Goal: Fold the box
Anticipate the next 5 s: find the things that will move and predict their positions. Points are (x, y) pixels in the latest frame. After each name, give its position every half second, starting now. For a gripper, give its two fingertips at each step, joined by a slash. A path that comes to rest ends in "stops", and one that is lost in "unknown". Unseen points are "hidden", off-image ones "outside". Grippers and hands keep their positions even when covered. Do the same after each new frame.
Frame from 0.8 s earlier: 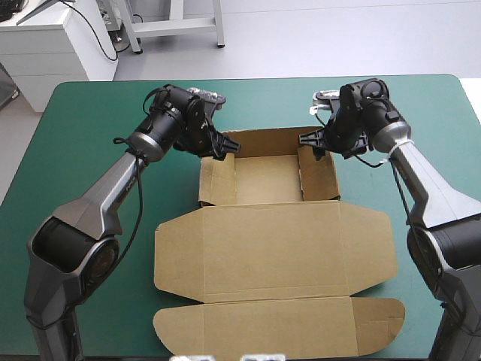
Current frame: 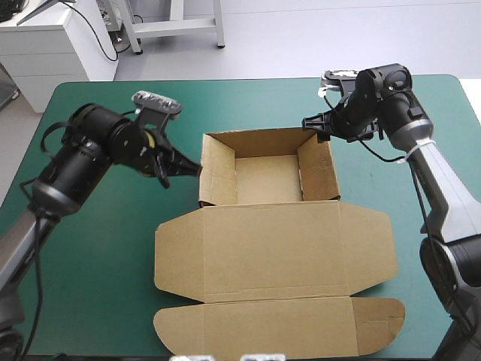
brown cardboard box: (276, 247) (276, 247) (276, 247) (288, 230) (342, 185) (411, 190) (415, 200) stops
left gripper: (194, 172)/(201, 169) (150, 220)/(160, 241) (112, 261)/(126, 303) (104, 272)/(118, 319) (104, 272)/(117, 318) (100, 269)/(115, 316) (98, 266)/(114, 314) (97, 267)/(113, 315) (95, 273)/(109, 323) (89, 283)/(98, 342) (89, 291)/(93, 357)
right gripper: (319, 142)/(324, 140) (315, 165)/(333, 162) (314, 183)/(338, 180) (335, 170)/(341, 167) (393, 129)/(399, 127) (469, 136)/(470, 135) (473, 148)/(479, 150) (441, 128)/(467, 130) (397, 167)/(420, 151) (374, 251)/(387, 207) (389, 316)/(408, 254)

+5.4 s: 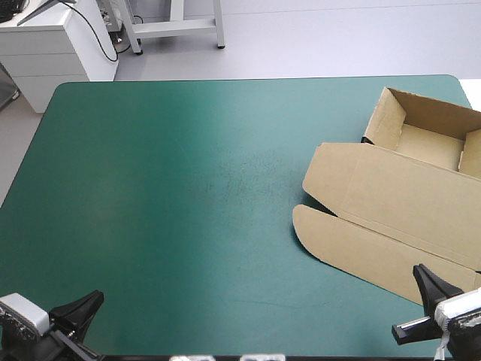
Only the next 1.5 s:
left gripper: (101, 292)/(104, 357) (96, 290)/(104, 351) (91, 288)/(104, 346) (86, 286)/(104, 340)

